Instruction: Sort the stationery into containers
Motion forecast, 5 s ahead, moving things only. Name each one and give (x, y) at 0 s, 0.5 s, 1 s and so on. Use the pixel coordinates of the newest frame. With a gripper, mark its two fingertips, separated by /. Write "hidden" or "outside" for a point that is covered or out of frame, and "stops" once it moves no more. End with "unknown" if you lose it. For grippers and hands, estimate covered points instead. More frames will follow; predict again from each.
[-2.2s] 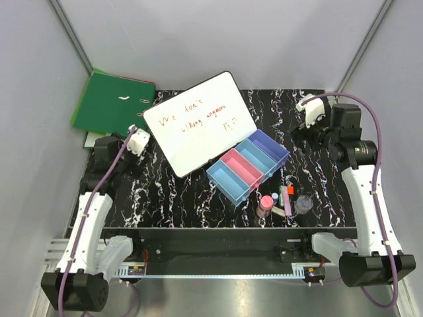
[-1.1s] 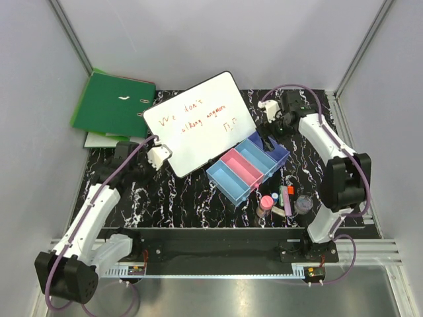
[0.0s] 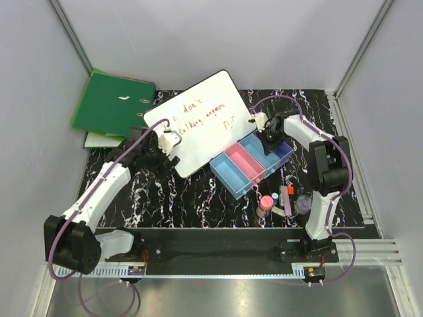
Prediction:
whiteboard with red writing: (200, 123) (199, 122) (198, 120) (197, 118) (195, 115) (194, 113) (193, 111) (193, 105) (194, 98) (194, 91) (194, 90)
four-compartment colored organizer: (251, 163) (262, 160) (267, 159) (271, 158) (276, 157) (280, 156) (284, 156) stops
left gripper: (178, 158)/(163, 176) (188, 158)/(173, 173) (192, 160)/(177, 171) (196, 163)/(181, 169) (201, 166)/(184, 168) (205, 168)/(188, 166) (210, 171)/(192, 164) (208, 165)/(192, 158) (203, 154)/(189, 148) (197, 142)/(186, 139) (199, 146)/(186, 144)
right gripper: (264, 147)/(267, 155) (275, 146)/(279, 153) (280, 146)/(283, 153) (285, 145)/(288, 152) (289, 145)/(292, 152) (294, 145)/(297, 152) (299, 145)/(302, 151) stops

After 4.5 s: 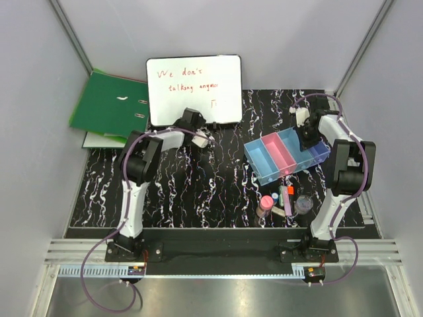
four-compartment colored organizer: (286, 155) (285, 155) (274, 152) (253, 148) (239, 148) (227, 147) (222, 145) stops
left gripper: (197, 142)/(186, 139) (199, 146)/(186, 144) (202, 146)/(187, 150) (208, 141)/(190, 154) (212, 142)/(192, 155) (210, 143)/(188, 157) (210, 144)/(187, 160) (209, 148)/(187, 164) (213, 167)/(191, 175) (237, 204)/(215, 193) (253, 211)/(233, 200)
right gripper: (301, 145)/(303, 151) (300, 146)/(302, 153) (289, 144)/(291, 151) (268, 141)/(270, 147) (252, 140)/(254, 147) (240, 139)/(242, 145) (233, 141)/(241, 144) (232, 144)/(250, 140) (255, 129)/(268, 129) (283, 126)/(295, 143) (287, 128)/(300, 145)

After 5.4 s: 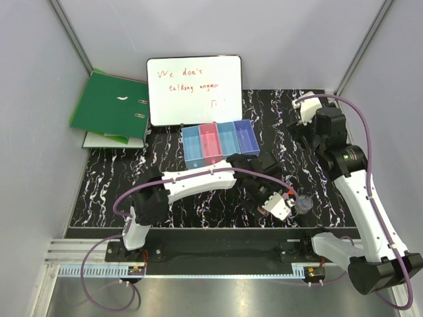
pink-capped bottle: (264, 207) (264, 207) hidden hidden hidden hidden (196, 134) (195, 134) (191, 132) stops
left gripper: (264, 217)/(246, 205) (266, 216)/(250, 205) (263, 212)/(252, 204) (262, 210)/(252, 202) (255, 203)/(245, 196) (225, 161)/(215, 160) (201, 131)/(192, 135) (201, 130)/(190, 132) (198, 129)/(186, 128) (201, 126)/(184, 123) (208, 107)/(191, 128)
right gripper: (291, 129)/(304, 147) (292, 131)/(305, 148) (292, 131)/(305, 148) (292, 131)/(305, 148) (292, 131)/(305, 148) (292, 128)/(305, 146) (291, 126)/(304, 145) (291, 126)/(304, 145) (291, 126)/(304, 145) (289, 130)/(302, 148) (280, 154)/(296, 170)

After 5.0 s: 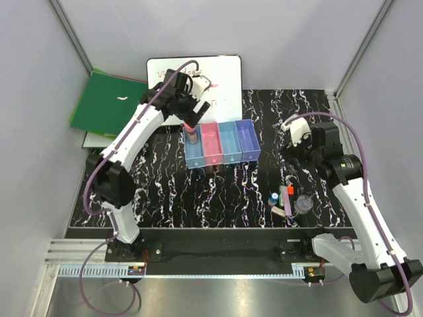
small blue bottle: (274, 199) (274, 199) (274, 199) (274, 199) (272, 196) (267, 178) (245, 131) (212, 126) (210, 132) (211, 134) (211, 135)
left gripper: (208, 104)/(191, 125) (208, 137)/(186, 155) (204, 139)/(182, 157) (201, 141)/(179, 158) (199, 144)/(177, 160) (187, 143)/(170, 162) (180, 144)/(169, 163) (176, 148)/(165, 167) stops
right gripper: (281, 151)/(296, 168) (276, 180)/(292, 192) (269, 195)/(286, 204) (266, 197)/(283, 206) (268, 192)/(278, 197) (263, 175)/(273, 179) (240, 129)/(250, 134) (207, 124)/(217, 128) (206, 130)/(215, 134) (206, 133)/(215, 137) (204, 132)/(217, 138)

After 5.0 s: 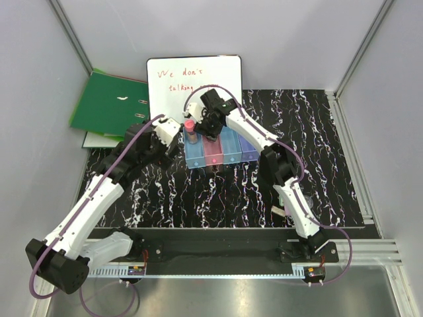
clear jar of paper clips: (303, 205) hidden (303, 205) (303, 205) (303, 205) (303, 205) (302, 206) (299, 193) (288, 154) (261, 126) (237, 126)
left gripper: (176, 148)/(165, 167) (177, 149)/(165, 168) (191, 166)/(172, 170) (188, 168)/(169, 173) (187, 170)/(168, 174) (187, 170)/(168, 174) (187, 169)/(168, 173) (192, 164)/(173, 172) (208, 148)/(190, 167) (222, 143)/(209, 145) (241, 143)/(231, 134)
right gripper: (204, 134)/(217, 139) (199, 116)/(217, 126) (246, 125)/(263, 140) (270, 185)/(290, 197) (285, 197)/(305, 208) (289, 197)/(308, 208) (291, 201)/(308, 210) (291, 188)/(306, 200) (286, 148)/(297, 162) (259, 125)/(265, 128) (238, 126)/(242, 121)

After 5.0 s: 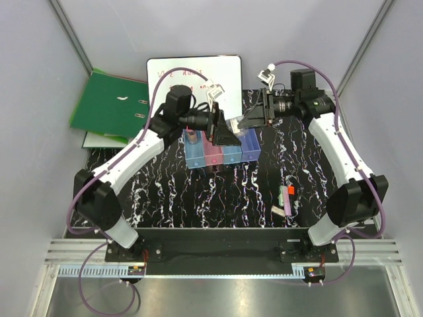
clear jar of paper clips: (237, 125) (241, 127) (242, 125) (240, 120) (240, 120) (240, 123) (213, 123) hidden hidden hidden hidden
left gripper: (241, 143)/(231, 134) (239, 136)/(235, 128) (239, 132)/(237, 124) (240, 130)/(236, 122) (240, 128)/(236, 121) (239, 131)/(236, 123) (212, 131)/(214, 115) (220, 141)/(198, 144) (224, 148)/(201, 147) (225, 151)/(202, 147) (225, 153)/(201, 148)
right gripper: (238, 125)/(242, 121) (241, 128)/(244, 123) (242, 126)/(245, 121) (241, 121)/(244, 117) (241, 121)/(244, 115) (249, 117)/(251, 111) (268, 117)/(272, 112) (275, 127)/(285, 129) (277, 129)/(290, 133) (277, 130)/(291, 134) (277, 131)/(292, 136)

